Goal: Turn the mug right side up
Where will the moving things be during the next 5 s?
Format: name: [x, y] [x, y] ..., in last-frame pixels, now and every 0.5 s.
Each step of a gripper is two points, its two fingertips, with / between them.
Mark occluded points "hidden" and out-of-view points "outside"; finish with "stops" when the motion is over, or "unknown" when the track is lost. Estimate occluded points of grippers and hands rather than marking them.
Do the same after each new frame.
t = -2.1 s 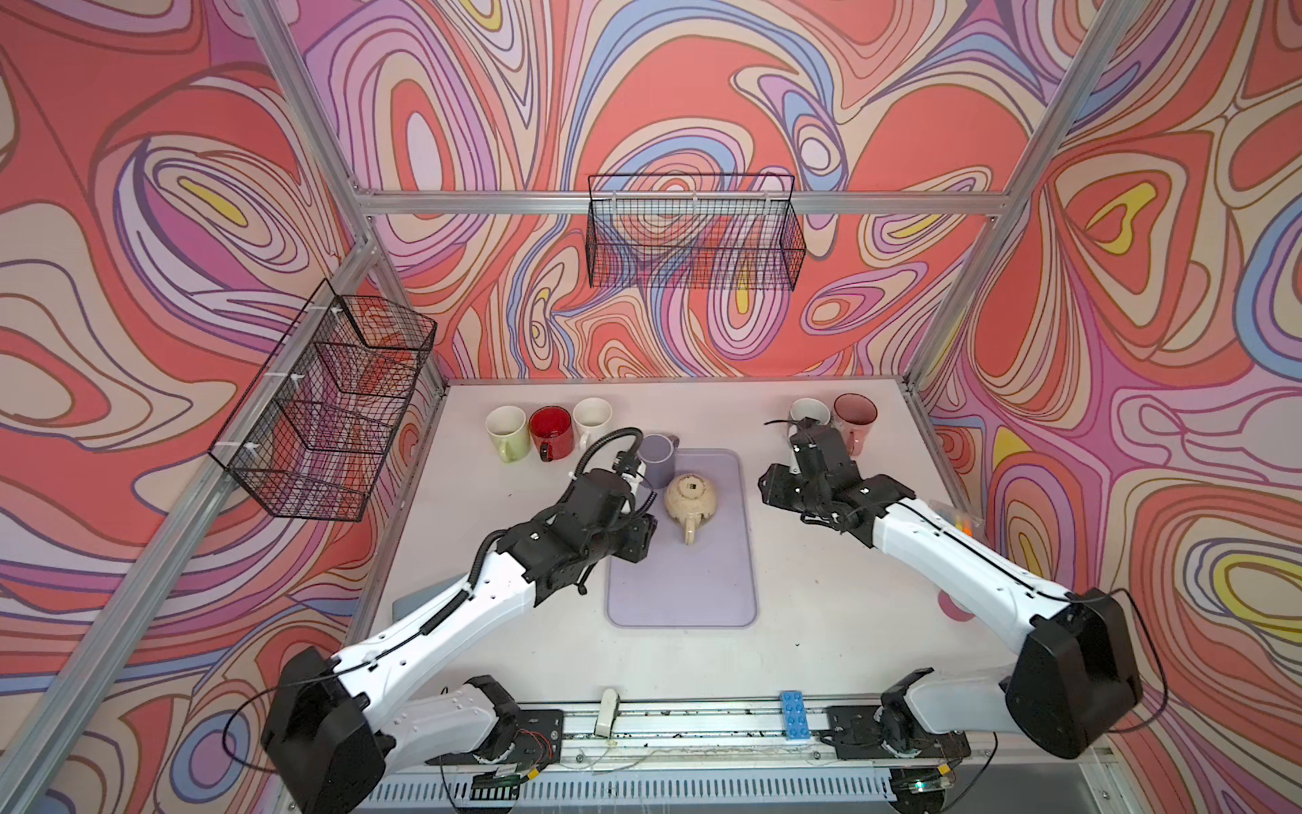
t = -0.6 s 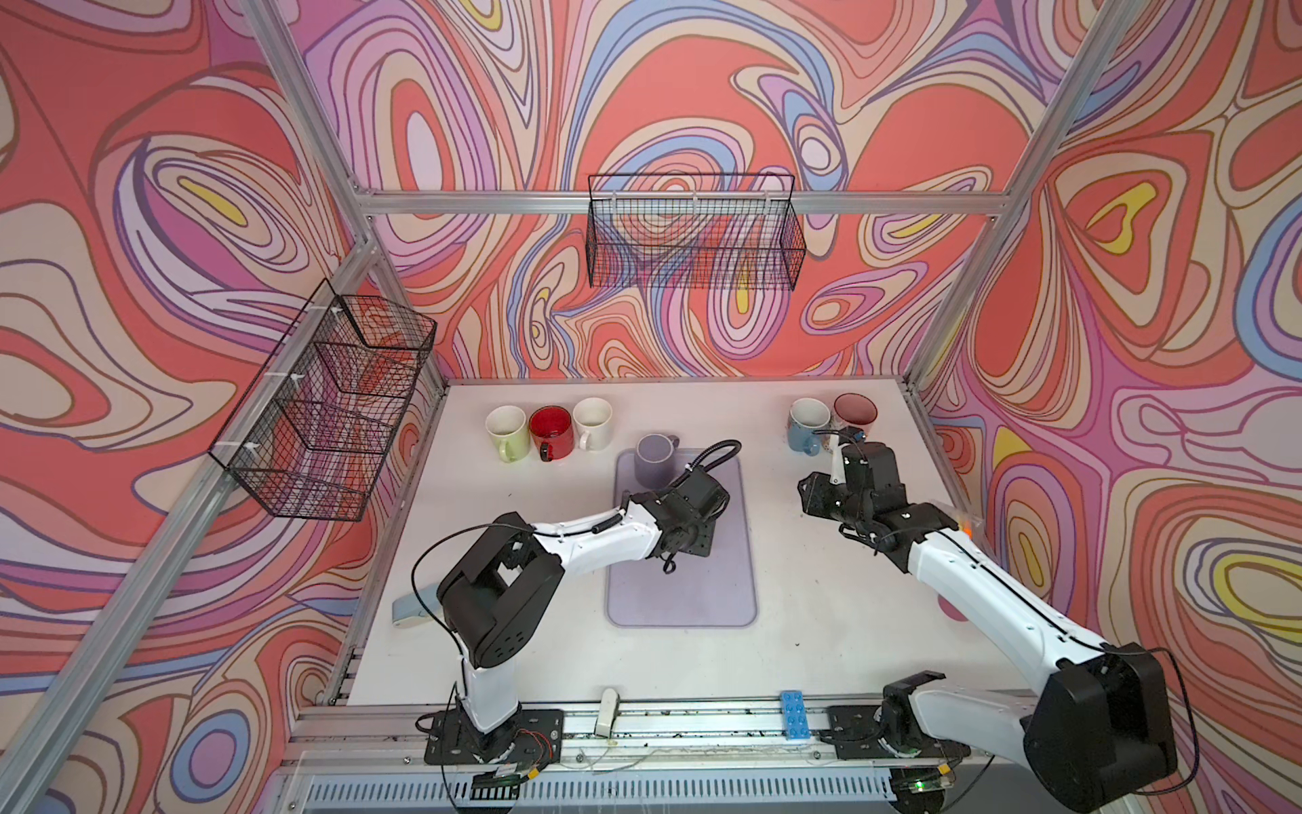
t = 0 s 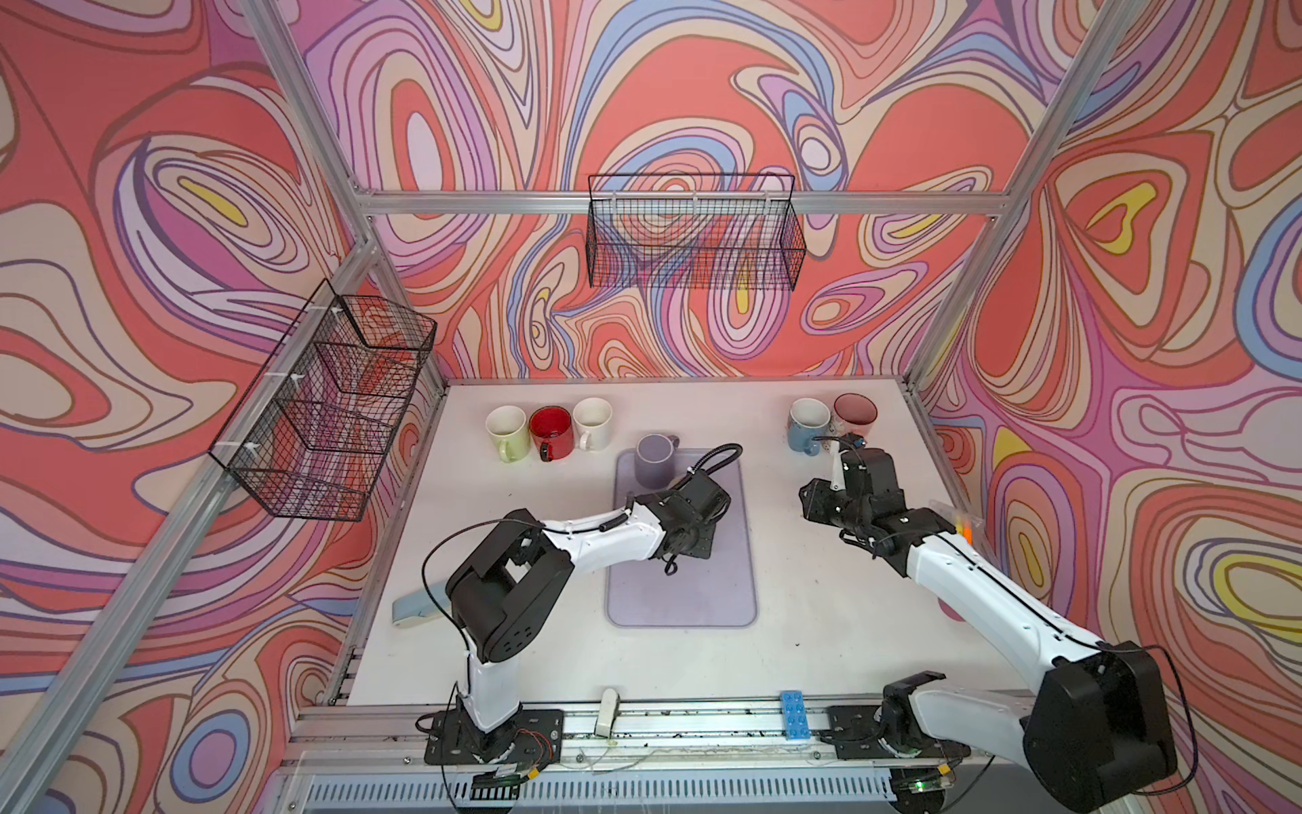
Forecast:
beige round mug: hidden hidden hidden [705, 494] [714, 468] [733, 439] [743, 426] [745, 421] [743, 417] [739, 419] [734, 424]
robot's left gripper: [687, 535]/[699, 538] [684, 533]/[692, 535] [679, 535]/[687, 538] [693, 528]/[701, 530] [701, 503]/[708, 505] [724, 472]/[730, 474] stops
robot's right gripper: [801, 491]/[818, 495] [802, 491]/[818, 495] [804, 497]/[821, 501] [808, 503]/[824, 509] [790, 503]/[802, 507] [767, 491]/[770, 492] [746, 482]/[744, 482] [745, 465]/[742, 464] [741, 455]/[740, 455] [736, 451]/[734, 452] [730, 459]/[729, 460]

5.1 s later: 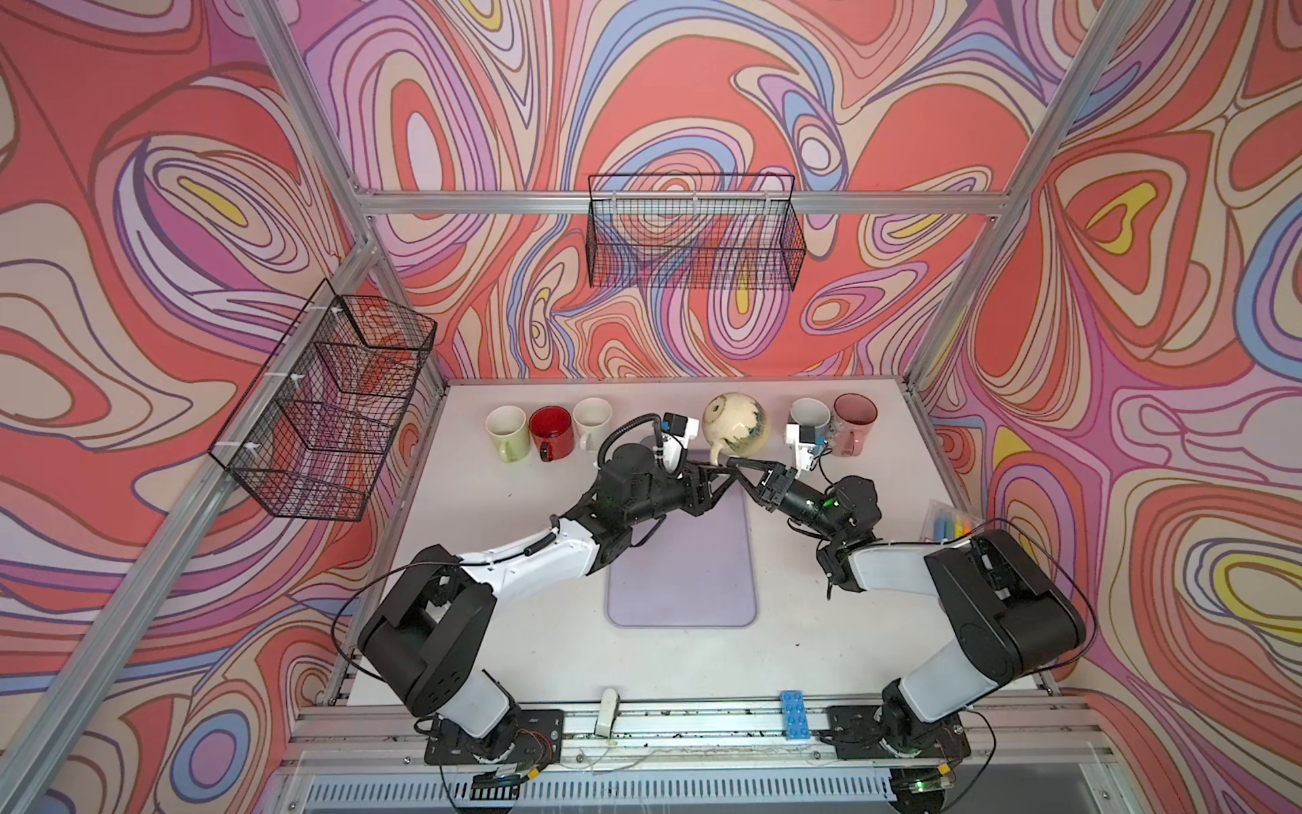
beige round mug: [732, 425] [729, 452] [726, 478] [712, 511] [720, 466] [749, 444] [761, 435] stops
robot's left gripper: [723, 469]/[737, 474] [700, 480]/[721, 487] [674, 469]/[696, 475] [668, 471]/[689, 477] [666, 474]/[687, 479] [660, 475]/[682, 482] [658, 478]/[680, 485] [658, 478]/[679, 485] [658, 485]/[679, 491] stops
robot's right gripper: [729, 460]/[729, 462] [735, 464]/[737, 466] [745, 494]/[749, 495] [728, 502]/[733, 501] [735, 462]/[740, 461] [754, 441]/[761, 440] [764, 434]/[770, 433] [764, 432]/[770, 431] [766, 442]/[772, 442] [761, 454]/[767, 454] [758, 454]/[764, 454]

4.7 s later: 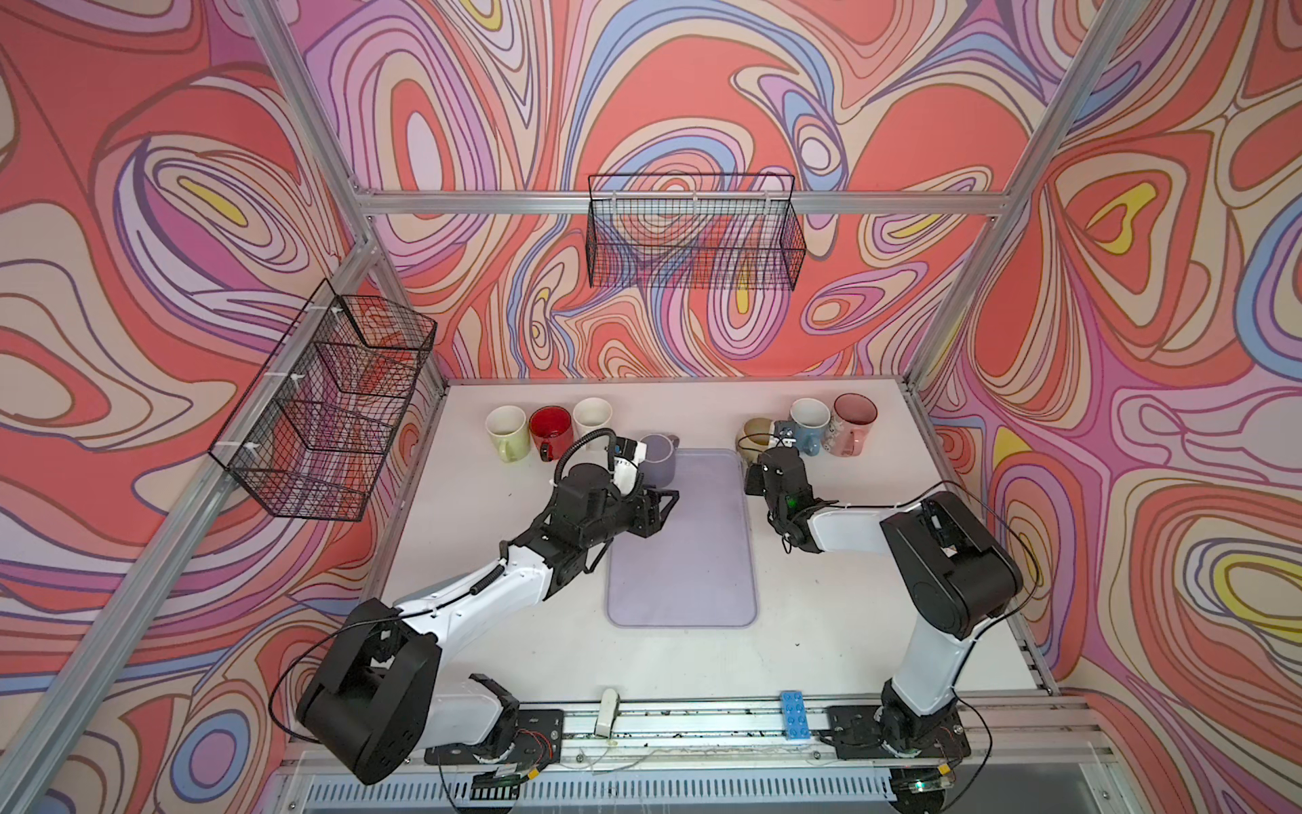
robot's left gripper: [657, 489]/[678, 495] [657, 489]/[677, 495] [654, 488]/[675, 493] [653, 489]/[674, 495] [652, 490]/[673, 496] [641, 480]/[664, 486] [636, 483]/[659, 488] [630, 483]/[654, 488] stops
robot's right gripper: [760, 459]/[766, 459] [757, 450]/[763, 451] [759, 445]/[764, 446] [761, 445]/[767, 446] [762, 454]/[770, 455] [766, 452]/[779, 452] [760, 443]/[771, 441] [748, 432]/[759, 431] [743, 426]/[753, 426] stops

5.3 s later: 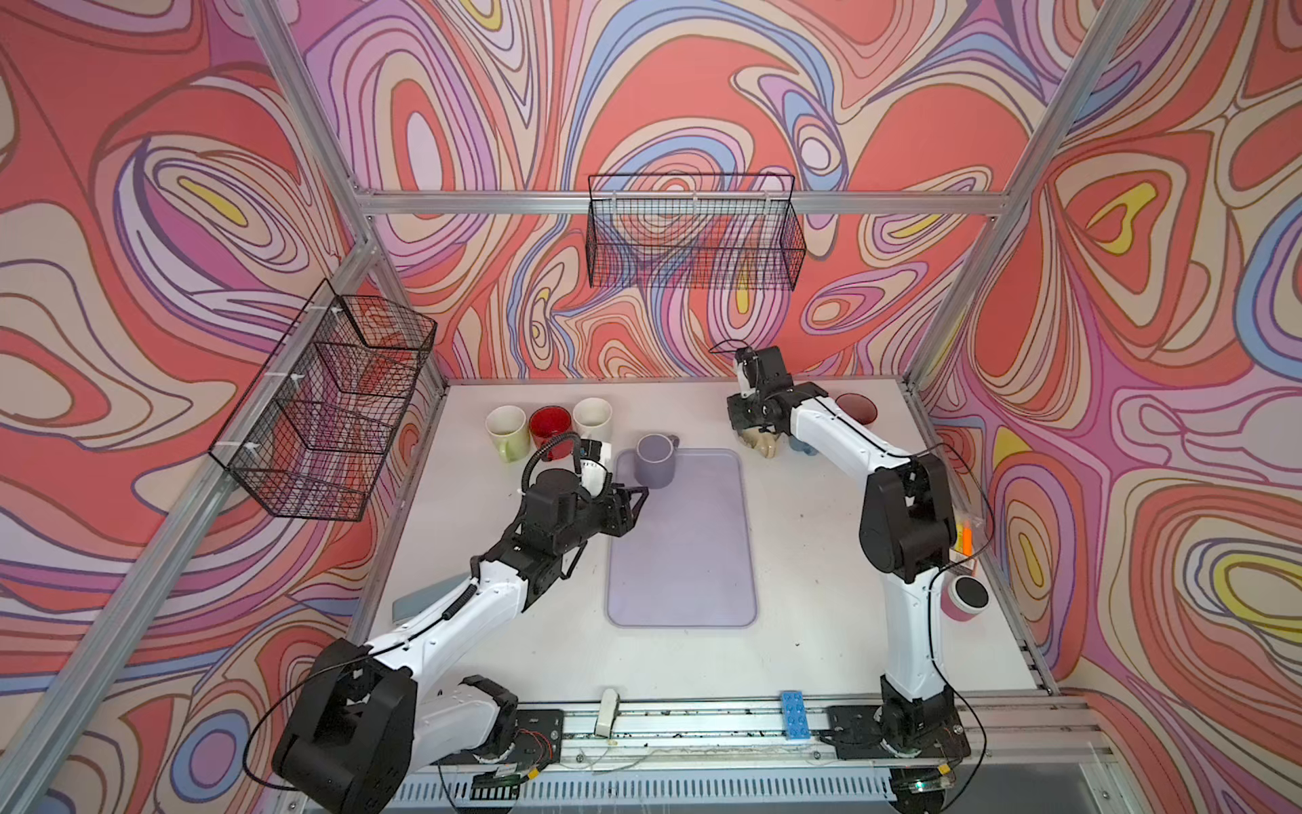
robot's right gripper: [735, 411]/[746, 409] [688, 411]/[697, 408] [674, 427]/[682, 424] [672, 444]/[680, 441] [672, 462]/[679, 459] [669, 440]/[677, 437] [655, 442]/[662, 440] [666, 467]/[672, 463] [664, 491]/[671, 487] [682, 462]/[690, 456] [684, 466]/[692, 461]

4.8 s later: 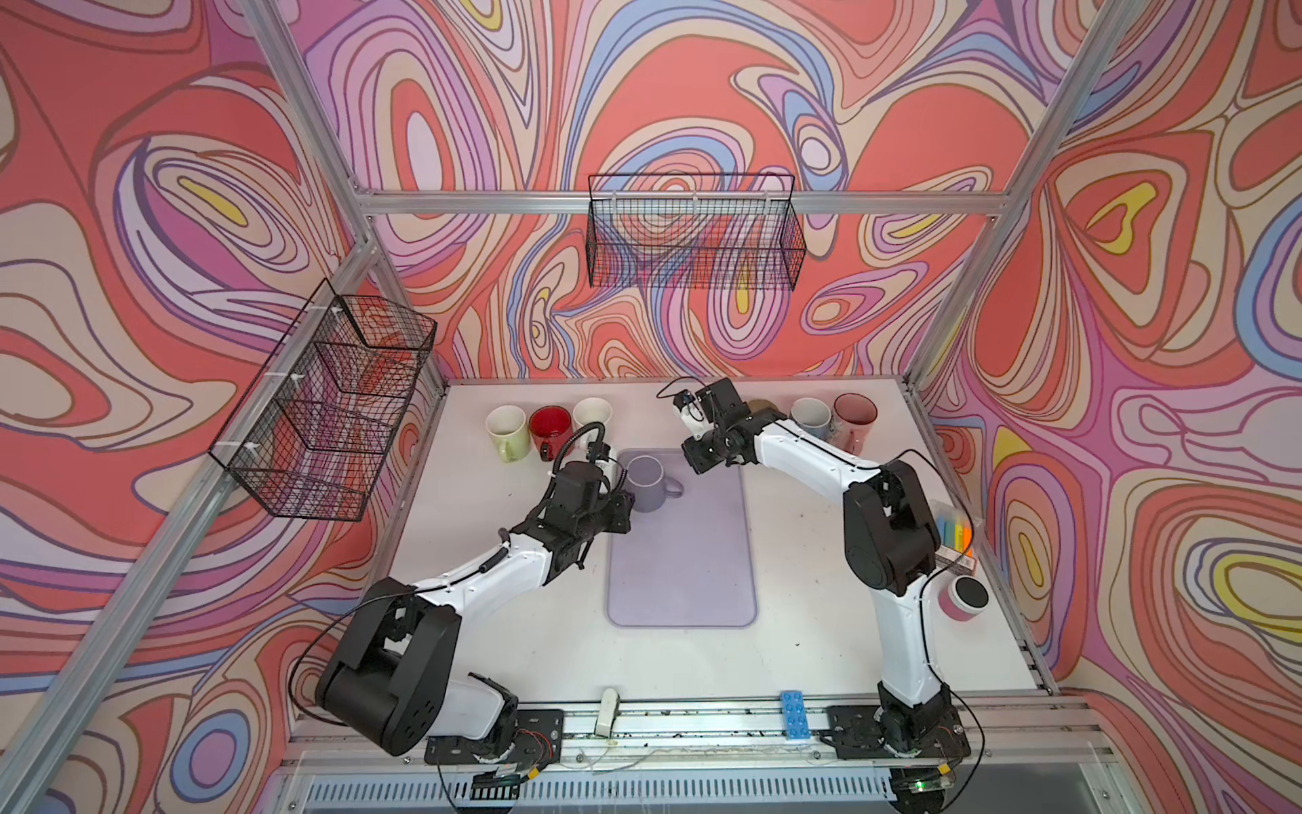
purple mug: [647, 482] [645, 481] [644, 480] [641, 480] [637, 479] [635, 478] [635, 478] [635, 478] [635, 478] [639, 478] [677, 460]
robot's left gripper: [622, 497]/[634, 498] [629, 496]/[640, 497] [631, 496]/[642, 497] [620, 497]/[641, 497] [644, 497]/[673, 494] [638, 499]/[667, 495] [635, 499]/[655, 497] [630, 499]/[649, 498] [637, 497]/[644, 497] [641, 503]/[647, 503] [667, 484]/[673, 484]
robot's right gripper: [687, 456]/[695, 451] [681, 483]/[689, 479] [669, 497]/[676, 492] [676, 509]/[683, 505] [728, 472]/[737, 470] [745, 469]/[755, 468] [743, 468]/[752, 467] [741, 468]/[750, 467] [741, 469]/[749, 468] [740, 475]/[748, 474] [750, 488]/[757, 489]

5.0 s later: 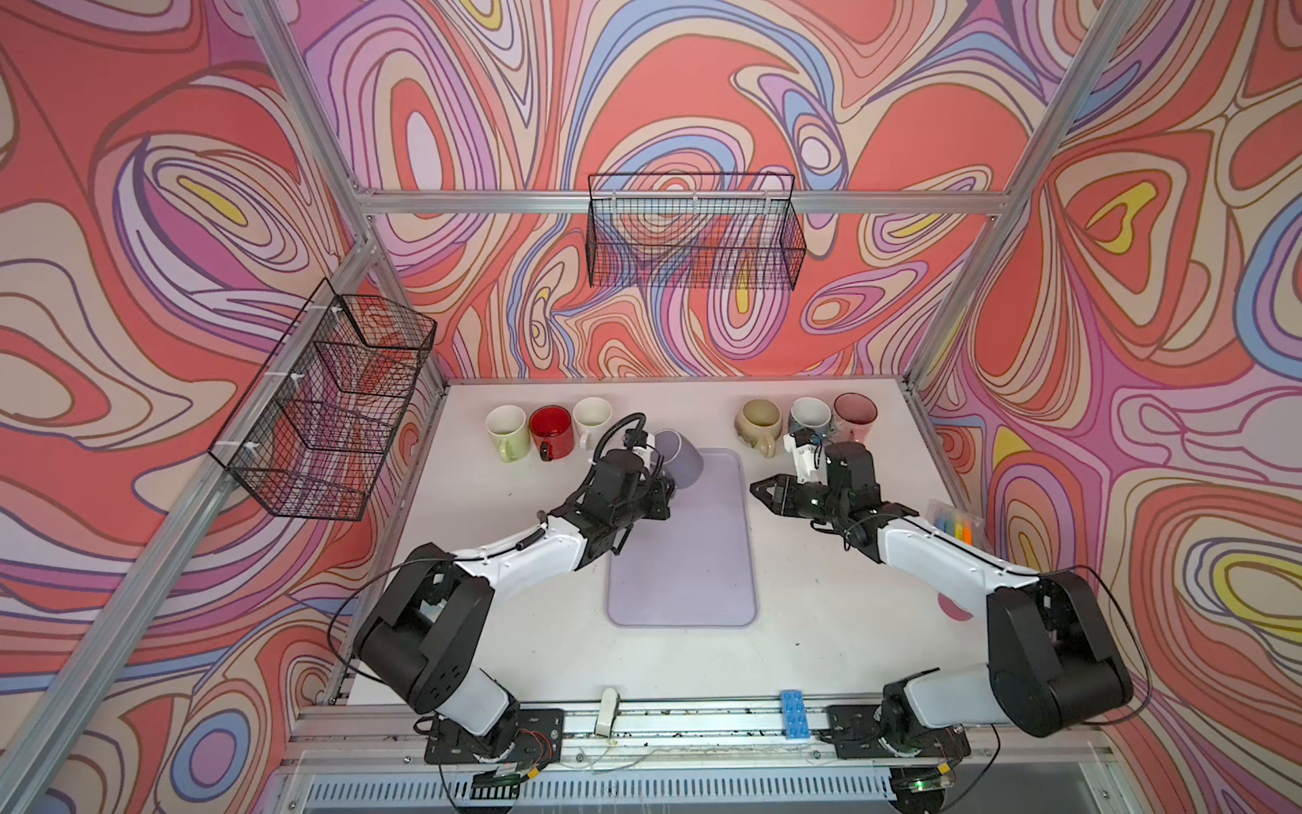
purple mug: [677, 460] [700, 431] [705, 425] [708, 421] [708, 421] [705, 423] [701, 426] [699, 429] [698, 430] [699, 420] [699, 411]
robot's left gripper: [667, 484]/[673, 484] [691, 459]/[696, 460] [699, 452]/[703, 453] [698, 453]/[703, 455] [699, 454]/[703, 455] [699, 454]/[704, 455] [682, 455]/[693, 458] [665, 456]/[686, 463] [633, 464]/[658, 469] [592, 464]/[622, 470] [568, 486]/[598, 494]
robot's right gripper: [750, 488]/[757, 489] [738, 476]/[742, 478] [710, 477]/[711, 479] [704, 464]/[702, 465] [701, 457]/[698, 459] [698, 457]/[697, 458] [693, 463]/[693, 465] [692, 467]/[693, 469] [702, 465]/[705, 466] [724, 449]/[728, 448] [725, 433]/[731, 432]

